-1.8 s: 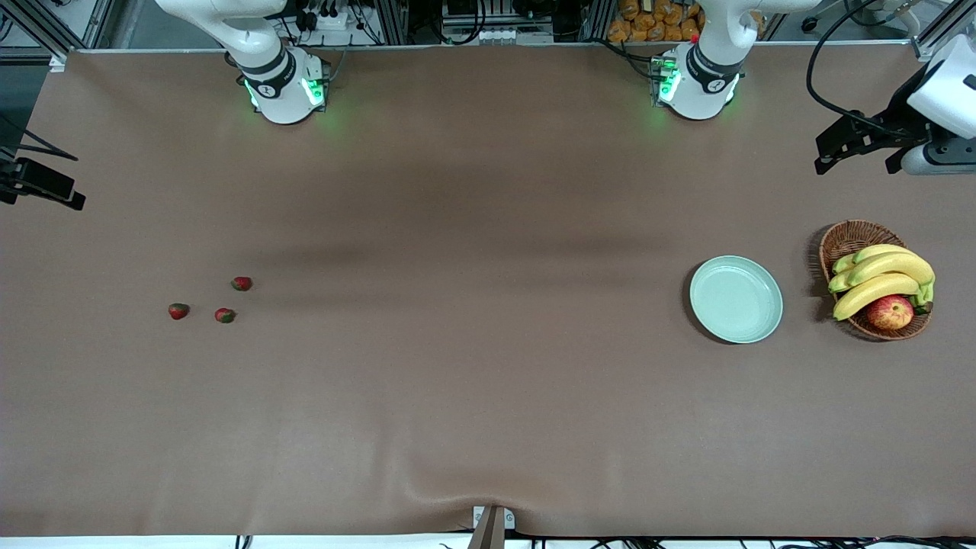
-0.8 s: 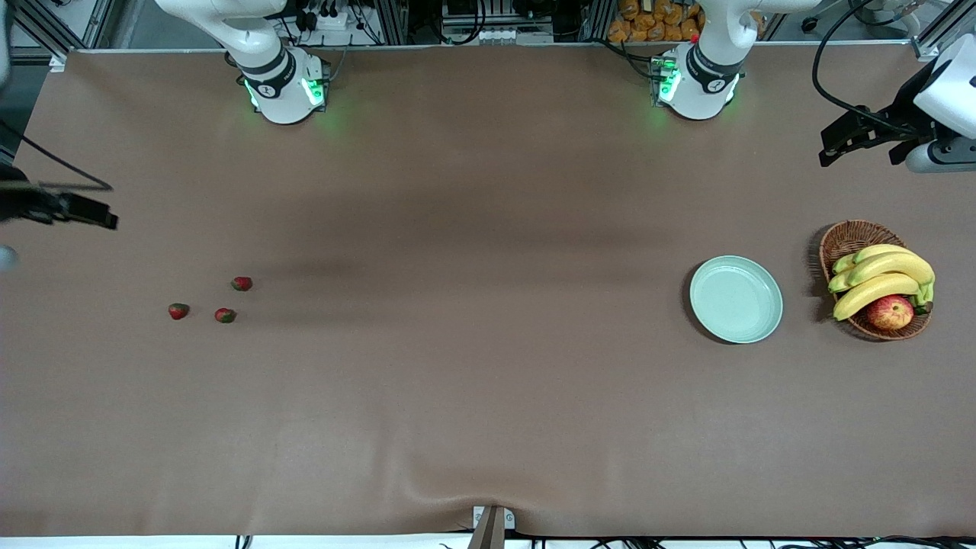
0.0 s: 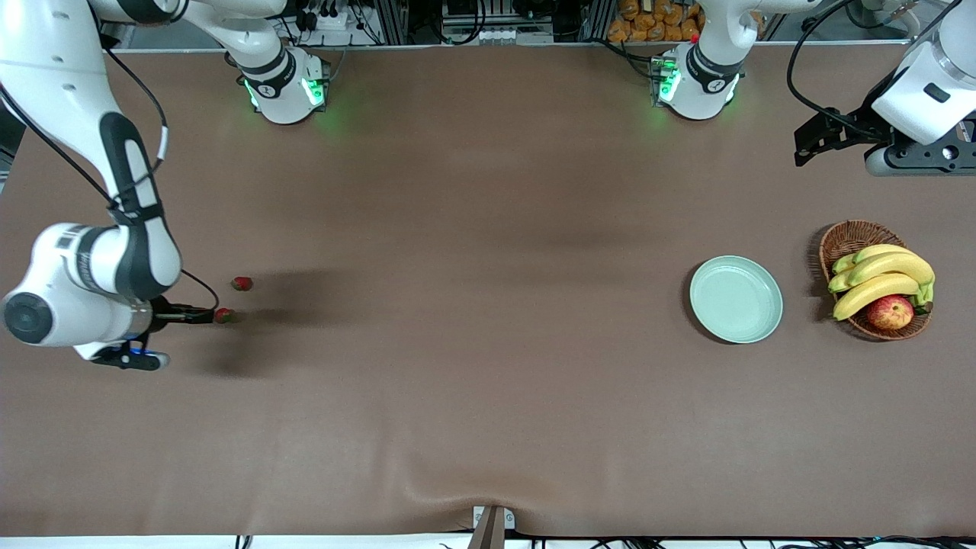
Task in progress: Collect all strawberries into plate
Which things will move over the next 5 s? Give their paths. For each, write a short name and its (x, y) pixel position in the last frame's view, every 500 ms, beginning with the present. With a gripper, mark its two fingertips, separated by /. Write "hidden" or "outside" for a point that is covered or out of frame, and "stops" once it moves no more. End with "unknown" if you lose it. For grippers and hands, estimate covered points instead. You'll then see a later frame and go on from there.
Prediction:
red strawberry: (224, 316) (224, 316) (224, 316) (224, 316) (224, 316) hidden hidden hidden (544, 273) hidden (540, 274)
robot's left gripper: (799, 162)/(862, 162) (799, 163)/(863, 163) (798, 168)/(862, 167) (797, 170)/(861, 169) (793, 172)/(857, 172) (793, 172)/(856, 172) (778, 167)/(841, 168) (740, 180)/(802, 182) (687, 220)/(741, 216) (639, 270)/(683, 257) (576, 286)/(615, 271)
robot's right gripper: (167, 307)/(208, 313) (196, 306)/(234, 310) (206, 303)/(236, 306) (214, 308)/(233, 310) (219, 324)/(235, 325) (341, 315)/(358, 314) (485, 277)/(499, 278) (532, 264)/(546, 264) (530, 270)/(557, 271) (486, 293)/(518, 301) (340, 299)/(374, 312)

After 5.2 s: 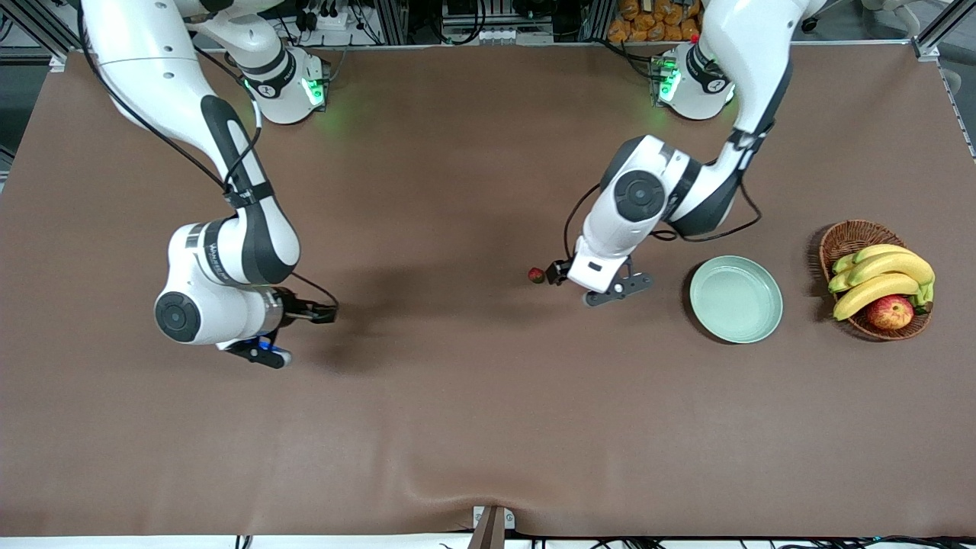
red strawberry: (537, 274) hidden hidden hidden hidden hidden (709, 290) hidden (715, 297) stops
red strawberry: hidden (241, 284) (241, 284) hidden hidden hidden hidden hidden (541, 326) (544, 331) hidden
robot's left gripper: (558, 281)/(596, 268) (525, 282)/(559, 274) (526, 283)/(552, 278) (524, 280)/(547, 275) (569, 298)/(582, 295) (697, 312)/(712, 311) (723, 300)/(748, 298) (690, 286)/(734, 284) (612, 279)/(653, 271) (569, 294)/(608, 285) (528, 327)/(565, 318)
robot's right gripper: (295, 298)/(332, 309) (237, 300)/(275, 304) (224, 296)/(260, 298) (225, 279)/(254, 280) (234, 279)/(248, 279) (249, 312)/(263, 313) (423, 303)/(436, 304) (521, 289)/(532, 291) (523, 292)/(549, 295) (446, 321)/(475, 333) (298, 324)/(331, 330)

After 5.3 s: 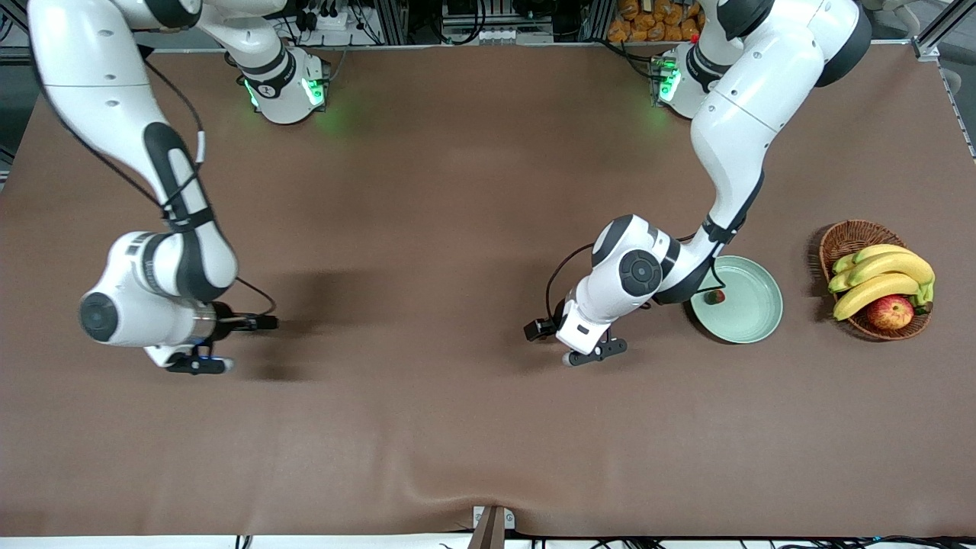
robot's left gripper: (530, 338)/(564, 329) (526, 340)/(552, 333) (543, 344)/(555, 340) (640, 317)/(654, 314) (732, 307)/(746, 306) (712, 312)/(753, 311) (653, 307)/(696, 302) (602, 303)/(643, 295) (578, 310)/(616, 298) (558, 304)/(596, 293) (523, 288)/(556, 280)
robot's right gripper: (237, 323)/(273, 323) (170, 318)/(209, 313) (156, 317)/(196, 311) (160, 311)/(191, 307) (175, 307)/(188, 305) (273, 327)/(286, 326) (428, 282)/(439, 281) (509, 272)/(520, 273) (533, 270)/(548, 271) (500, 281)/(532, 287) (397, 304)/(433, 308)

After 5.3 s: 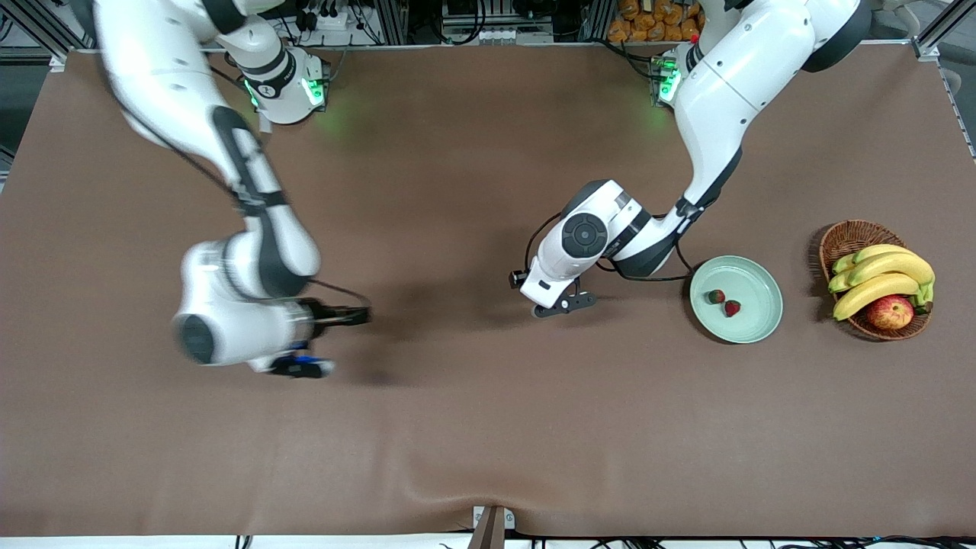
red strawberry: hidden hidden hidden hidden hidden (743, 291) (750, 298) (757, 304) stops
robot's left gripper: (519, 285)/(550, 278) (527, 284)/(543, 280) (543, 294)/(556, 291) (650, 307)/(664, 304) (722, 300)/(736, 299) (733, 297)/(764, 295) (751, 289)/(801, 287) (789, 264)/(850, 260) (807, 211)/(876, 204) (824, 205)/(889, 197) (840, 190)/(905, 180)
robot's right gripper: (334, 310)/(372, 311) (200, 297)/(250, 297) (91, 264)/(151, 264) (46, 243)/(108, 245) (65, 243)/(125, 242) (59, 233)/(118, 233) (60, 233)/(120, 233) (56, 228)/(116, 229) (44, 219)/(103, 222) (45, 219)/(104, 222) (30, 219)/(91, 222)

